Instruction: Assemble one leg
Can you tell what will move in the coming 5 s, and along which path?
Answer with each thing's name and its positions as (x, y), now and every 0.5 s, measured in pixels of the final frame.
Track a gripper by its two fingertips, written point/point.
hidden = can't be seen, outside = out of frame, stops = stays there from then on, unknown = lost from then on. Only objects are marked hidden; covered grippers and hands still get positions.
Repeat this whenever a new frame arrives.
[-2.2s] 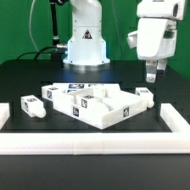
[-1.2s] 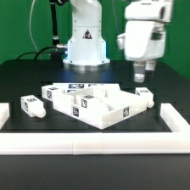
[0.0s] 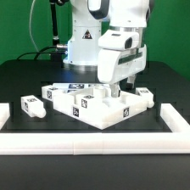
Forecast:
white square tabletop: (100, 105) (102, 106) (105, 106) (112, 110) (120, 113) (127, 116) (132, 118) stops
white table leg with tags: (145, 96) (148, 95) (152, 94) stops
white table leg with tags: (91, 104) (94, 104) (96, 105) (105, 107) (112, 112) (119, 116) (123, 119) stops
gripper: (117, 96)/(128, 90) (119, 101)/(125, 96) (121, 99)/(122, 99) (121, 100)/(122, 100) (126, 102)/(126, 102) (127, 107)/(126, 107) (127, 108)/(127, 108) (133, 99)/(130, 93) (130, 83)/(134, 78) (124, 84)/(139, 79) (121, 84)/(144, 82)

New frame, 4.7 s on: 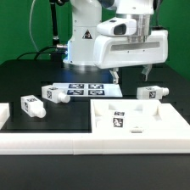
white table leg with tags: (152, 93) (152, 93) (152, 93) (152, 93) (152, 93) (152, 93) (152, 93) (152, 93) (152, 93) (152, 93) (148, 92)
gripper: (120, 83)/(140, 80) (121, 84)/(145, 82) (118, 83)/(142, 85) (121, 82)/(140, 86) (124, 83)/(139, 88) (125, 87)/(139, 92) (123, 87)/(138, 93) (132, 84)/(148, 92) (136, 84)/(152, 93) (141, 86)/(150, 90) (143, 84)/(143, 84)

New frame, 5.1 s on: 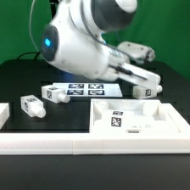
gripper: (141, 79)/(141, 79) (135, 73)/(135, 73) (135, 75)/(147, 80) (135, 81)/(154, 86) (136, 85)/(155, 90) (138, 85)/(157, 90) (138, 81)/(157, 86) (138, 82)/(157, 87) (138, 84)/(157, 89) (133, 83)/(151, 88) (130, 84)/(148, 88)

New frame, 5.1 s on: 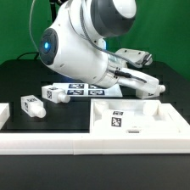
white table leg with tags: (150, 91) (150, 91) (150, 91) (150, 91) (150, 91) (149, 88) (147, 79) (144, 68) (141, 68) (139, 68) (145, 67)
gripper: (130, 84)/(148, 88) (130, 85)/(147, 90) (130, 87)/(148, 92) (132, 87)/(150, 93) (132, 87)/(150, 93) (136, 89)/(145, 92) (134, 80)/(143, 82) (132, 70)/(141, 71) (127, 63)/(138, 62) (128, 66)/(139, 65) (134, 58)/(148, 57)

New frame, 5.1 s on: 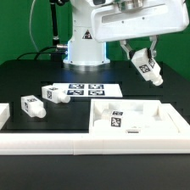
white table leg with tags: (147, 66) (147, 67) (148, 68) (147, 72) (153, 78) (158, 77) (159, 82) (162, 88) (164, 94) (164, 97) (163, 102)
gripper: (136, 59)/(150, 57) (138, 56)/(153, 55) (136, 58)/(151, 56) (134, 60)/(150, 59) (143, 66)/(157, 66) (149, 65)/(163, 65) (152, 69)/(165, 69) (154, 70)/(166, 71) (155, 80)/(167, 81) (155, 83)/(167, 84) (156, 89)/(166, 90)

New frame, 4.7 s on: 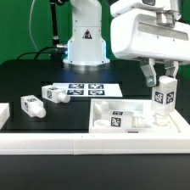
white table leg with tags: (164, 99) (163, 105) (165, 107) (165, 108) (164, 108) (164, 107) (164, 107) (164, 107) (164, 108) (167, 108) (167, 108)
gripper: (157, 86)/(167, 86) (155, 91)/(166, 91) (157, 94)/(168, 94) (153, 84)/(174, 84) (152, 80)/(176, 78) (154, 85)/(181, 80) (148, 86)/(176, 80) (148, 97)/(179, 90) (157, 100)/(182, 93) (162, 100)/(175, 97) (161, 99)/(176, 98)

